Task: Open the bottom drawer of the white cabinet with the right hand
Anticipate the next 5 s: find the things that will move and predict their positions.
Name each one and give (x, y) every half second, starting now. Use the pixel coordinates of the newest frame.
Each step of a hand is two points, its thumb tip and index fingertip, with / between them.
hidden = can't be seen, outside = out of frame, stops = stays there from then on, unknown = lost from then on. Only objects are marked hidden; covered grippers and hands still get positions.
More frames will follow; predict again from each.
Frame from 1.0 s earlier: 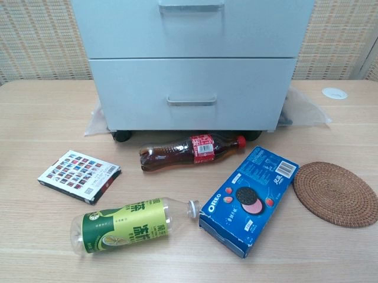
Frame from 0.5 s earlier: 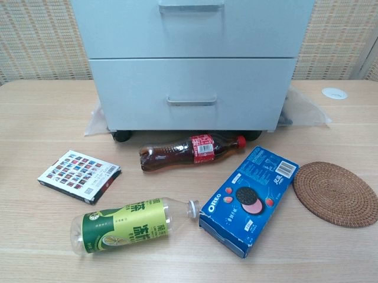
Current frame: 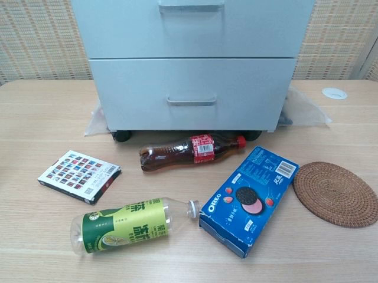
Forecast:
white drawer with handle: (193, 93) (193, 93) (193, 93) (193, 93) (193, 93) (193, 94) (193, 98) (193, 102) (193, 107) (193, 113) (193, 113)
right robot hand: outside (331, 130)/(289, 87) (271, 114)/(239, 92) (240, 116)/(212, 96) (227, 117)/(199, 98) (223, 121)/(197, 101) (224, 129)/(195, 108) (231, 133)/(198, 113) (235, 144)/(200, 123) (239, 154)/(200, 132) (242, 157)/(200, 135)

